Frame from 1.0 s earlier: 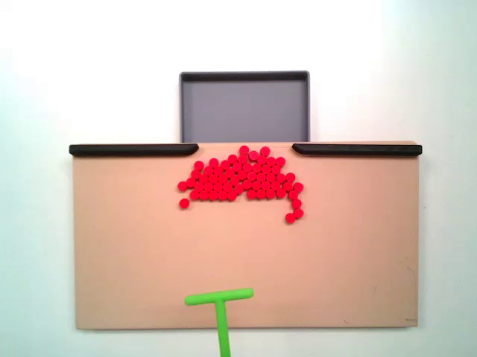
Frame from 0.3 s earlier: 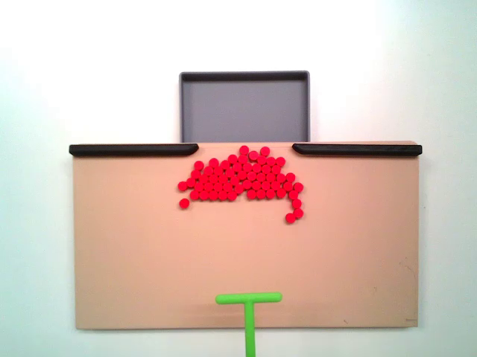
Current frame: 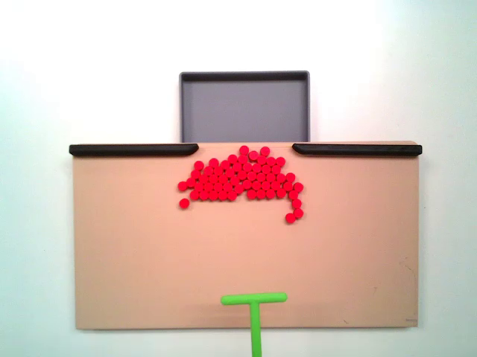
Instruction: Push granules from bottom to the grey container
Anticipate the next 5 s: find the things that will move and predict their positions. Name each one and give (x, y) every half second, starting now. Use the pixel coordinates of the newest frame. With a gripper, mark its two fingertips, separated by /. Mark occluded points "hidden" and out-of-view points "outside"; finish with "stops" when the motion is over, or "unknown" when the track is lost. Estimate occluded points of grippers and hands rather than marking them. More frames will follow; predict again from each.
green T-shaped pusher with brown handle: (255, 325) (255, 325) (258, 325) (270, 324) (286, 324) (303, 323) (306, 313) (308, 301) (309, 280) (309, 255) (300, 258)
red granule: (291, 219) (291, 219) (291, 219) (291, 219) (291, 219) (291, 219) (291, 219) (291, 219) (290, 213) (289, 204) (291, 194)
red granule: (299, 213) (299, 213) (299, 213) (299, 213) (299, 213) (299, 213) (299, 213) (299, 213) (301, 209) (305, 202) (311, 193)
red granule: (297, 204) (297, 204) (297, 204) (297, 204) (297, 204) (297, 204) (297, 204) (297, 204) (299, 200) (301, 194) (306, 184)
black robot gripper: outside outside outside outside outside outside outside (296, 322)/(328, 322) (296, 303)/(328, 303) (296, 275)/(328, 275) (288, 279)/(320, 279)

